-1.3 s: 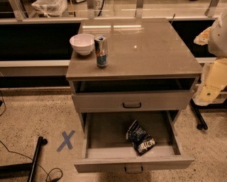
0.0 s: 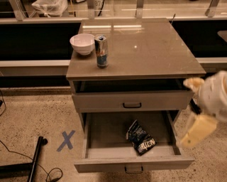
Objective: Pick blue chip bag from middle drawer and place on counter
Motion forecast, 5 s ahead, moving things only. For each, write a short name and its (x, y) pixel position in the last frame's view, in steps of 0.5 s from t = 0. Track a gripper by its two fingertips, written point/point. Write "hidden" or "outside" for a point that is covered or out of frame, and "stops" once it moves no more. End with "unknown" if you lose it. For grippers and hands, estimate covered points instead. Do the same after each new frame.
robot gripper: (181, 145)/(184, 83) (179, 152)/(185, 92) (170, 159)/(178, 106) (160, 164)/(169, 121) (156, 163)/(165, 124) (152, 161)/(160, 123) (147, 156)/(157, 122) (144, 151)/(155, 120) (140, 144)/(148, 122) (138, 137)/(143, 126) (140, 133)/(145, 126)

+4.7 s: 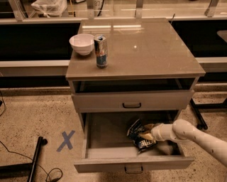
blue chip bag: (142, 136) (143, 134) (142, 131) (144, 128) (146, 124) (147, 115) (147, 93) (146, 70) (151, 51) (153, 50) (155, 49)
robot gripper: (139, 134)/(144, 127) (141, 132)/(145, 125) (144, 129)/(147, 122) (146, 126)/(149, 118) (148, 123)/(151, 115) (149, 113)/(152, 105) (148, 89)/(151, 81) (146, 66)/(149, 57) (152, 45)/(157, 37) (153, 44)/(158, 37) (155, 42)/(160, 36)

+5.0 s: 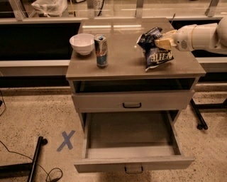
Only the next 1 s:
blue chip bag: (155, 49) (153, 50) (151, 52)
robot gripper: (155, 42)/(160, 36) (152, 46)/(167, 28) (150, 50)/(174, 20)

